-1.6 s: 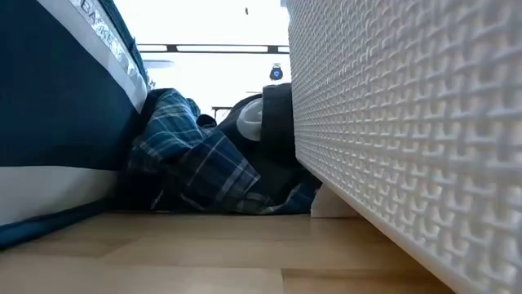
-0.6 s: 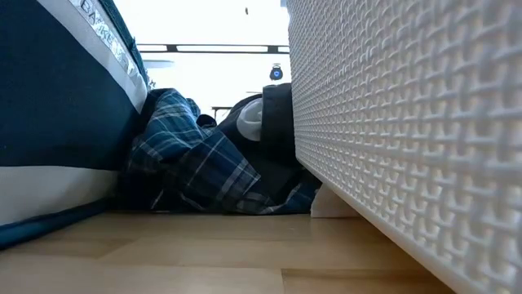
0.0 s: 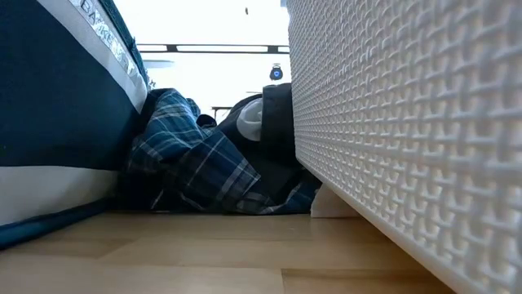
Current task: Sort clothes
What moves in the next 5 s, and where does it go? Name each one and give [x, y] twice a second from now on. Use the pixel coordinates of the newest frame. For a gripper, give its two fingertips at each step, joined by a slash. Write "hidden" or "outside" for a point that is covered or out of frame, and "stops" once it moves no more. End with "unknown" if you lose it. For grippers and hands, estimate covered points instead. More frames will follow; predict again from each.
blue plaid shirt: [208, 162] [208, 162] [208, 162] [208, 162] [208, 162] [208, 162] [207, 160] [207, 158] [206, 156] [203, 78] [195, 69]
black and grey garment: [263, 137] [263, 137] [263, 137] [263, 137] [263, 137] [263, 137] [263, 137] [263, 136] [263, 136] [257, 120] [256, 133]
black robot gripper: outside outside outside outside [163, 13]/[161, 5] [250, 2]/[243, 0] [232, 37]/[230, 36] [215, 72]/[218, 72] [198, 108]/[205, 108] outside outside

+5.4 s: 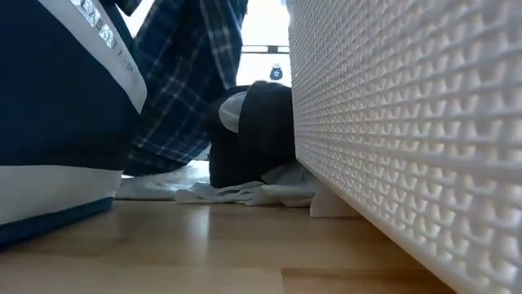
blue plaid shirt: [184, 82] [190, 76] [191, 75] [191, 75] [191, 75] [193, 76] [202, 79] [196, 43] [184, 25] [188, 26] [191, 26]
black robot gripper: outside outside outside outside outside [228, 82]/[249, 82] [239, 86]/[249, 84] outside outside outside outside

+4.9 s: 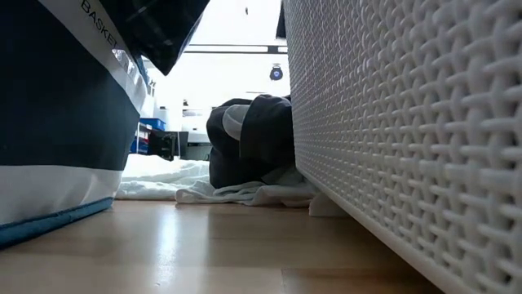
blue plaid shirt: [188, 24] [201, 30] [206, 33] stops

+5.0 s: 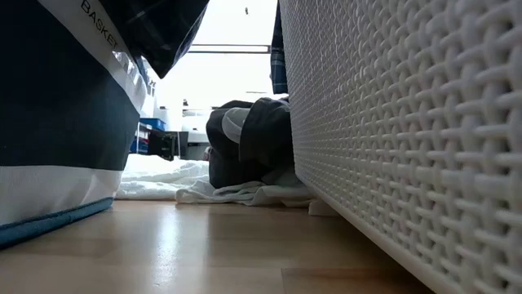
blue plaid shirt: [208, 34] [208, 34] [208, 34] [208, 34] [208, 34] [208, 34] [208, 34] [208, 33] [269, 44] [284, 47] [284, 47]

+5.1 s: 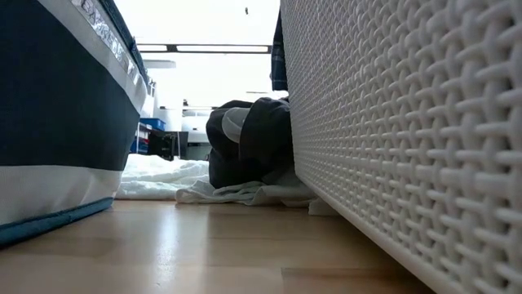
black robot gripper: outside outside outside outside outside outside outside [266, 36]/[261, 1] [285, 52]/[285, 21] [300, 54]/[302, 39] outside

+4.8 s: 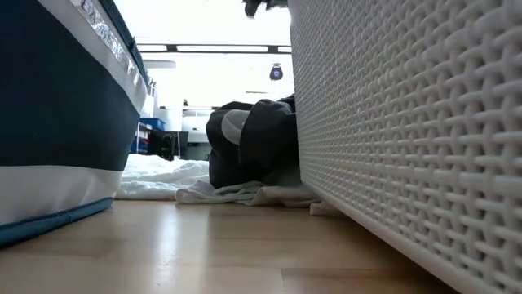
white garment: [181, 181] [181, 181] [181, 181] [181, 181] [181, 181] [181, 181] [181, 181] [181, 181] [181, 177] [180, 157] hidden
black robot gripper: outside outside outside outside outside outside outside outside [156, 165]/[166, 165] [183, 108]/[189, 107] outside

